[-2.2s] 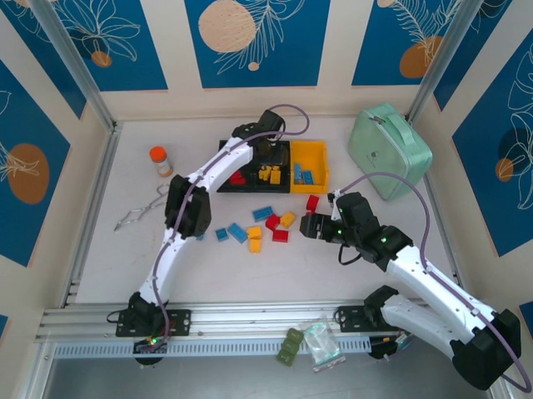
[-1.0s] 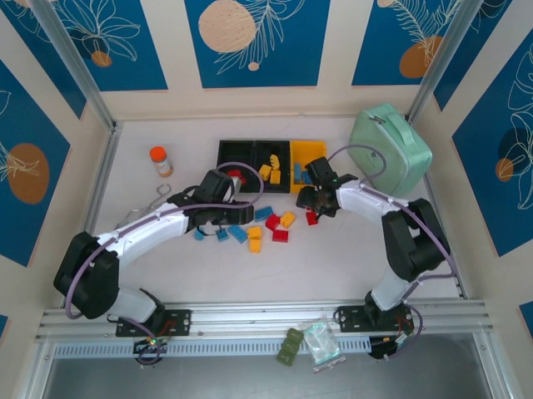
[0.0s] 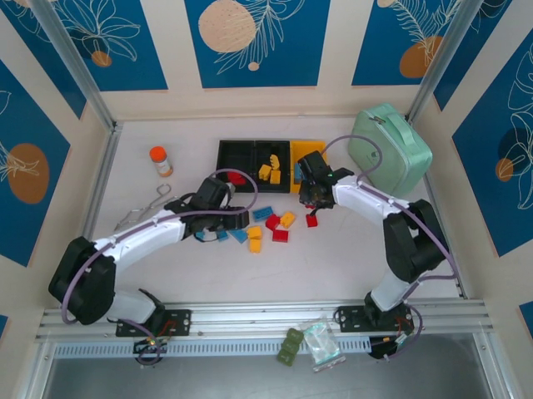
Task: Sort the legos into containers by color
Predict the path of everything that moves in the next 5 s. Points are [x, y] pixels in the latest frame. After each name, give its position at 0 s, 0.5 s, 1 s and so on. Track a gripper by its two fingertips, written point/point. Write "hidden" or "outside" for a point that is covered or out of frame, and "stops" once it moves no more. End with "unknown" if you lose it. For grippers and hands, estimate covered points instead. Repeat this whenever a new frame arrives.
red lego brick: [311, 200] [271, 183] [251, 174] [244, 170] [242, 167] [242, 166] [242, 164] [242, 164] [242, 164] [242, 164] hidden
robot's left gripper: [231, 221]/[246, 220] [203, 236]/[219, 230] [198, 245]/[214, 239] [197, 248]/[213, 242] [201, 247]/[217, 240] [224, 237]/[240, 233] [254, 233]/[269, 232] [257, 234]/[272, 233] [257, 235]/[271, 233] [225, 237]/[240, 232] [204, 246]/[220, 238]
robot's right gripper: [309, 198]/[317, 200] [270, 175]/[279, 175] [239, 166]/[247, 165] [238, 164]/[248, 164] [240, 170]/[253, 168] [271, 190]/[289, 188] [308, 214]/[326, 215] [307, 223]/[323, 223] [310, 222]/[318, 222] [280, 189]/[288, 188] [242, 174]/[249, 173]

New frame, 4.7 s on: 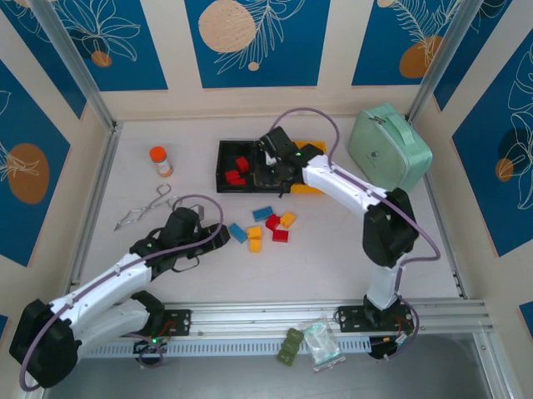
robot's left gripper: [211, 240]/[226, 233] [204, 246]/[220, 239] [204, 248]/[220, 240] [205, 247]/[221, 239] [196, 237]/[214, 230] [190, 236]/[209, 232] [197, 234]/[202, 234] [213, 212]/[218, 212] [267, 186]/[272, 187] [303, 171]/[307, 172] [311, 174]/[321, 175]
robot's right gripper: [262, 180]/[270, 179] [236, 170]/[244, 169] [238, 169]/[248, 167] [240, 171]/[253, 168] [256, 181]/[270, 179] [274, 224]/[290, 222] [279, 235]/[295, 234] [287, 230]/[304, 231] [323, 218]/[341, 225] [333, 222]/[349, 230] [335, 224]/[352, 233]

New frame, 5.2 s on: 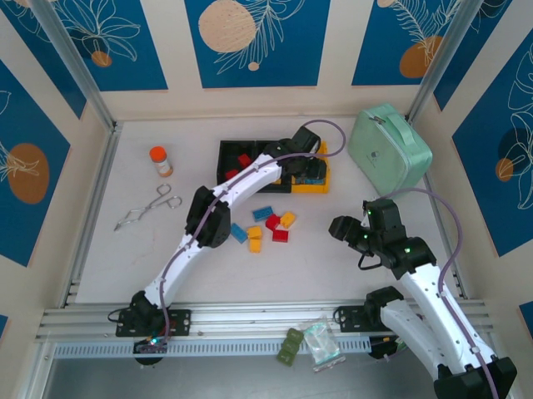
robot's left gripper: [311, 173]/[322, 174] [291, 176]/[304, 178] [244, 211]/[260, 214] [210, 231]/[230, 229] [209, 235]/[224, 234] [213, 234]/[220, 233] [229, 213]/[235, 213] [274, 182]/[281, 182] [304, 167]/[310, 167] [311, 173]/[317, 174] [308, 172]/[322, 174]
robot's right gripper: [335, 227]/[351, 235] [329, 228]/[345, 236] [301, 236]/[318, 238] [290, 234]/[307, 235] [291, 232]/[308, 233] [291, 231]/[308, 233] [294, 229]/[311, 230] [321, 220]/[338, 226] [327, 222]/[344, 229] stops

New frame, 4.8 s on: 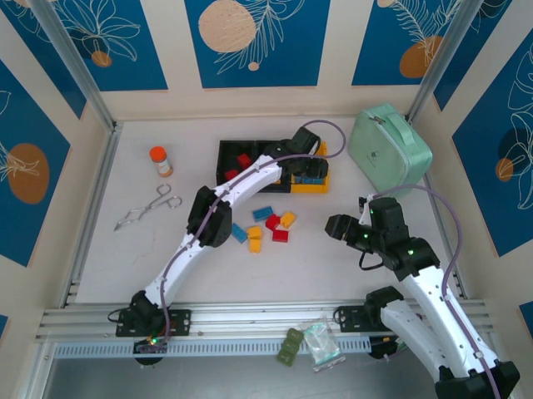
long blue lego brick: [237, 233] [237, 233] [237, 233] [237, 233] [237, 233] [235, 237] [235, 227] [253, 201] [282, 173] [300, 165] [311, 168]
robot's left gripper: [310, 171]/[323, 172] [295, 175]/[310, 176] [254, 202]/[271, 205] [222, 223]/[243, 220] [221, 231]/[242, 222] [227, 233]/[235, 229] [225, 223]/[232, 220] [245, 191]/[253, 188] [279, 164]/[287, 162] [298, 158]/[305, 156] [305, 157]/[316, 155]
robot's right gripper: [329, 224]/[346, 231] [326, 225]/[342, 232] [307, 232]/[324, 235] [291, 231]/[309, 232] [289, 231]/[307, 232] [295, 230]/[312, 232] [295, 230]/[312, 232] [303, 226]/[321, 229] [319, 217]/[337, 222] [324, 216]/[341, 223] [325, 217]/[342, 223]

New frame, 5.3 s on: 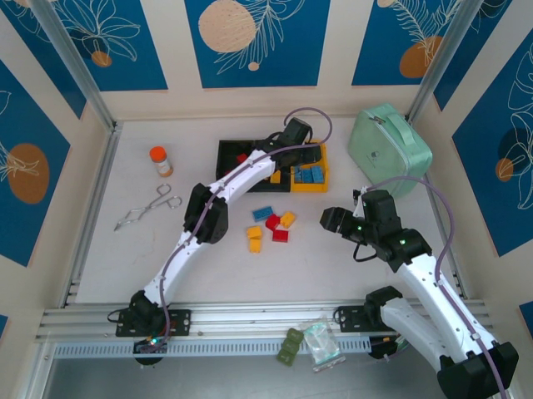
yellow lego brick: [287, 219] [287, 219] [287, 219] [287, 219] [289, 221] [290, 215] [290, 195] [277, 166] [277, 160] [280, 166] [277, 170]
robot's left gripper: [305, 157]/[318, 155] [297, 157]/[312, 156] [250, 202]/[266, 202] [226, 226]/[243, 225] [226, 230]/[242, 228] [225, 231]/[241, 229] [222, 238]/[238, 235] [220, 240]/[236, 237] stops
robot's right gripper: [325, 217]/[342, 224] [321, 220]/[338, 226] [303, 217]/[322, 223] [289, 207]/[308, 214] [285, 214]/[302, 220] [294, 215]/[302, 218] [288, 188]/[295, 190] [277, 160]/[285, 161] [277, 152]/[285, 153] [276, 156]/[288, 155] [276, 164]/[290, 163]

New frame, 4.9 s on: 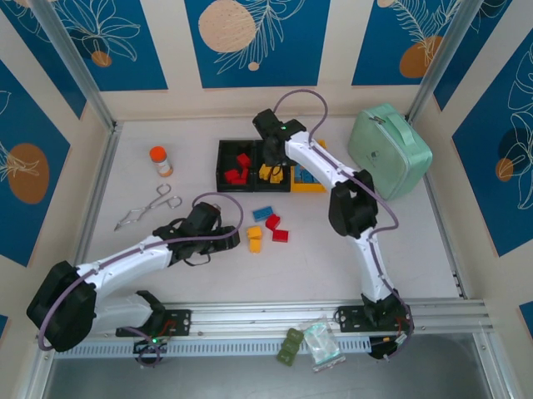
red lego brick: [281, 236] [281, 236] [281, 236] [281, 236] hidden hidden hidden [233, 163] hidden hidden hidden
robot's left gripper: [219, 241]/[235, 237] [218, 242]/[234, 239] [219, 242]/[237, 238] [219, 245]/[236, 240] [219, 244]/[237, 240] [208, 246]/[226, 240] [194, 239]/[211, 230] [194, 237]/[212, 228] [194, 240]/[211, 230] [202, 244]/[218, 236] [225, 244]/[241, 241]
robot's right gripper: [276, 161]/[289, 160] [275, 185]/[295, 185] [275, 226]/[297, 225] [275, 238]/[294, 238] [281, 234]/[294, 234] [262, 198]/[275, 197] [236, 171]/[249, 170] [228, 161]/[241, 161] [227, 158]/[243, 158] [242, 166]/[259, 165] [284, 204]/[300, 205]

